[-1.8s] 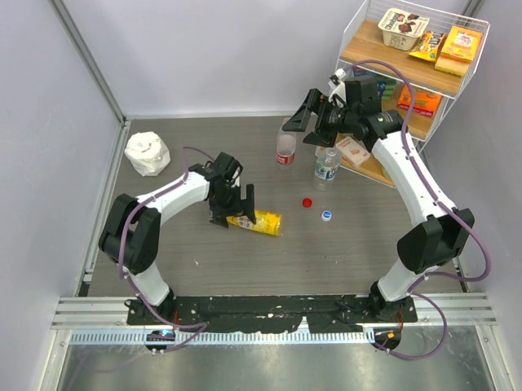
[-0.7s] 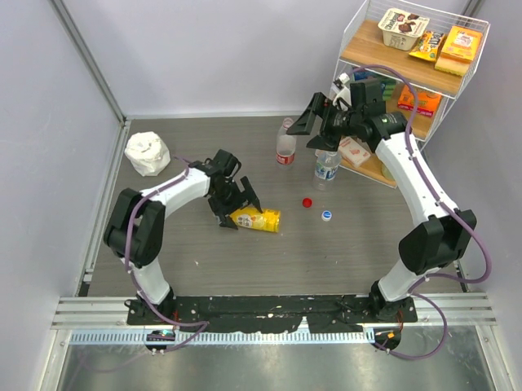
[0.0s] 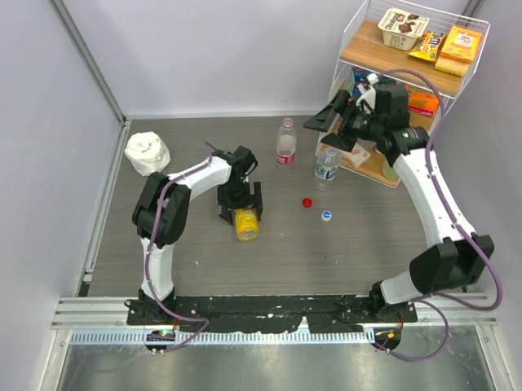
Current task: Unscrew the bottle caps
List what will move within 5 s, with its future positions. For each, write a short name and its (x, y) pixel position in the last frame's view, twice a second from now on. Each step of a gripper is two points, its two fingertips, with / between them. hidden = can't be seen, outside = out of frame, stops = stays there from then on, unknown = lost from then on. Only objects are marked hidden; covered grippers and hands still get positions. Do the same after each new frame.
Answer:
yellow juice bottle: (245, 214) (243, 213) (244, 211) (247, 185) (250, 162) (252, 170) (252, 172) (252, 174) (253, 175) (255, 174) (256, 170)
yellow bottle cap: hidden (256, 184) (258, 182) (261, 148) (263, 118) hidden hidden hidden (268, 128) hidden (272, 124)
robot's left gripper: (233, 223)/(259, 219) (225, 233)/(251, 235) (224, 236)/(246, 238) (227, 211)/(249, 214) (238, 202)/(259, 205) (238, 207)/(259, 210) (232, 206)/(259, 209) (241, 201)/(266, 203) (241, 199)/(266, 202) (248, 198)/(266, 202) (248, 187)/(267, 193)
robot's right gripper: (306, 125)/(322, 139) (317, 124)/(326, 146) (319, 124)/(333, 143) (293, 128)/(313, 142) (263, 125)/(280, 140) (255, 136)/(264, 146) (253, 137)/(262, 146) (253, 140)/(262, 148) (253, 142)/(261, 150) (254, 146)/(263, 153) (254, 109)/(273, 122)

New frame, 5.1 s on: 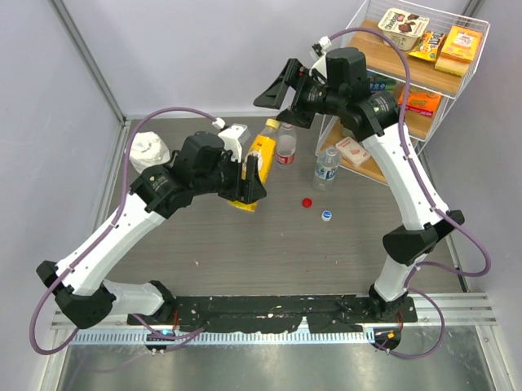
yellow juice bottle: (255, 168) (255, 167) (254, 170) (260, 176) (260, 176) (259, 174) (258, 170) (252, 156) (259, 171) stops
yellow bottle cap: (272, 124) (272, 124) (272, 127) (275, 127) (276, 126) (276, 124) (275, 122) (269, 111) (284, 129) (282, 131) (284, 135)
robot's left gripper: (246, 186)/(265, 192) (245, 185)/(264, 191) (244, 187)/(263, 193) (253, 194)/(269, 200) (266, 203)/(273, 210) (263, 202)/(270, 209) (254, 193)/(269, 197) (240, 175)/(260, 182) (243, 184)/(264, 195) stops
robot's right gripper: (255, 103)/(276, 117) (262, 120)/(274, 128) (263, 125)/(271, 130) (264, 124)/(270, 127) (272, 121)/(272, 122) (280, 121)/(281, 123) (291, 82)/(304, 94) (276, 97)/(298, 114) (268, 111)/(287, 124) (270, 125)/(286, 135) (272, 131)/(283, 140)

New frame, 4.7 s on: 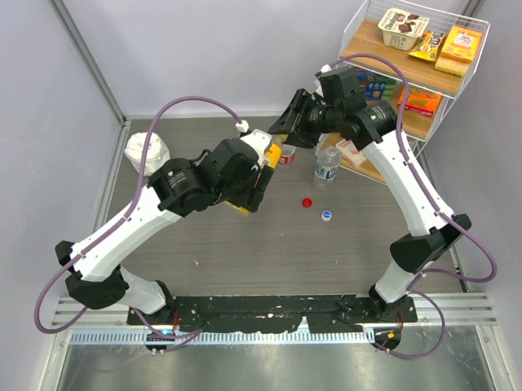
yellow juice bottle: (258, 173) (261, 176) (264, 178) (270, 180) (277, 184) (280, 189) (270, 189) (256, 179) (257, 177) (257, 179) (258, 181)
yellow bottle cap: (282, 134) (285, 135) (287, 135) (289, 131) (293, 127) (295, 133) (287, 140) (270, 135) stops
robot's left gripper: (240, 186)/(261, 197) (243, 187)/(265, 199) (245, 188)/(267, 199) (257, 196)/(277, 207) (275, 204)/(288, 215) (278, 213)/(290, 222) (261, 209)/(279, 217) (241, 195)/(263, 203) (240, 194)/(263, 202) (241, 194)/(264, 201) (244, 198)/(267, 205)
robot's right gripper: (270, 132)/(283, 140) (269, 128)/(283, 139) (274, 130)/(281, 136) (276, 125)/(281, 129) (279, 119)/(277, 119) (293, 111)/(288, 114) (297, 93)/(304, 109) (271, 111)/(289, 128) (262, 128)/(278, 139) (267, 131)/(275, 136) (268, 131)/(274, 135)

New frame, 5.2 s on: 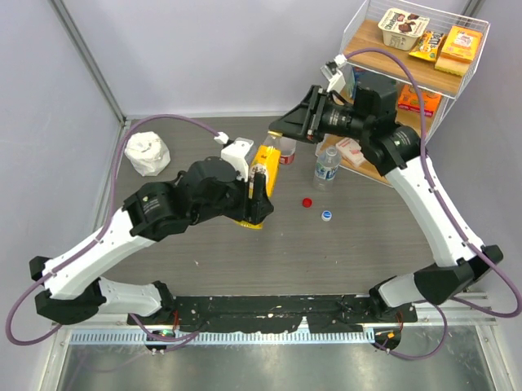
yellow juice bottle: (262, 181) (272, 183) (273, 185) (265, 189) (259, 186) (257, 189) (257, 191) (256, 192) (256, 193) (255, 197) (274, 198)
yellow bottle cap: (276, 131) (279, 127) (279, 129) (275, 138) (273, 140) (274, 144) (275, 147) (275, 148) (274, 149) (274, 150) (280, 141)
robot's left gripper: (250, 199)/(271, 206) (272, 204)/(287, 213) (273, 207)/(287, 217) (259, 213)/(277, 221) (245, 203)/(267, 211) (244, 206)/(265, 214) (244, 206)/(265, 215) (243, 207)/(265, 216) (242, 209)/(263, 217) (245, 213)/(265, 222) (275, 218)/(288, 230)
robot's right gripper: (270, 127)/(275, 131) (276, 121)/(275, 122) (280, 120)/(276, 122) (281, 91)/(287, 98) (262, 115)/(283, 130) (267, 137)/(285, 145) (267, 145)/(279, 150) (264, 143)/(277, 149) (263, 143)/(272, 148) (261, 144)/(268, 147) (264, 131)/(264, 130)

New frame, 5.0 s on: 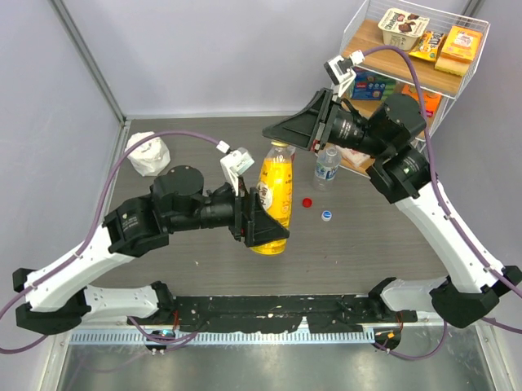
yellow juice bottle: (274, 198) (274, 200) (260, 200) (253, 195) (251, 195) (251, 196) (257, 198) (268, 195) (272, 197) (263, 204) (263, 192)
yellow bottle cap: (280, 141) (279, 143) (267, 149) (264, 150) (265, 150) (265, 151) (270, 149) (275, 141) (277, 141) (273, 154) (275, 147)
robot's left gripper: (276, 218)/(288, 230) (279, 222)/(289, 234) (260, 224)/(276, 231) (240, 213)/(262, 220) (236, 214)/(259, 221) (239, 212)/(261, 220) (244, 214)/(266, 222) (269, 215)/(285, 225) (273, 218)/(287, 229) (257, 224)/(275, 232) (251, 211)/(273, 218)
robot's right gripper: (264, 131)/(264, 130) (270, 130)/(266, 129) (284, 98)/(291, 108) (260, 126)/(283, 140) (256, 144)/(269, 150) (258, 148)/(267, 151) (261, 146)/(268, 147) (269, 135)/(269, 135) (275, 134)/(272, 135) (277, 103)/(289, 108) (278, 119)/(305, 130)

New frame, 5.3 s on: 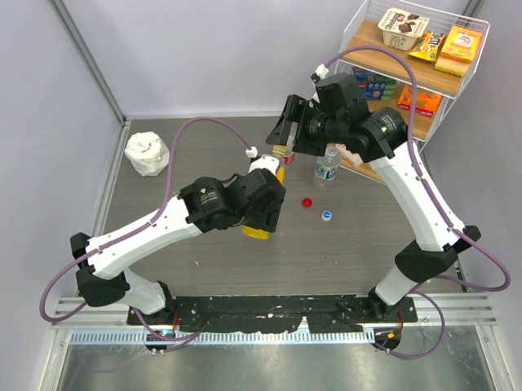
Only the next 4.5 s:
yellow juice bottle: (267, 194) (267, 193) (268, 192) (272, 196) (277, 202) (283, 208) (267, 210) (247, 212) (267, 227) (277, 234)
yellow bottle cap: (280, 150) (280, 149) (281, 148) hidden hidden hidden hidden hidden (308, 216) hidden
robot's left gripper: (252, 213)/(275, 220) (255, 211)/(277, 218) (255, 210)/(278, 217) (255, 210)/(277, 217) (269, 217)/(288, 226) (284, 226)/(299, 237) (278, 232)/(294, 242) (245, 231)/(264, 237) (266, 249)/(284, 254) (272, 253)/(288, 257)
robot's right gripper: (269, 140)/(293, 147) (273, 147)/(286, 152) (268, 142)/(287, 148) (273, 144)/(282, 147) (281, 142)/(286, 143) (284, 136)/(283, 137) (288, 125)/(289, 126) (287, 169)/(293, 172) (300, 217)/(308, 219) (300, 219)/(323, 223)

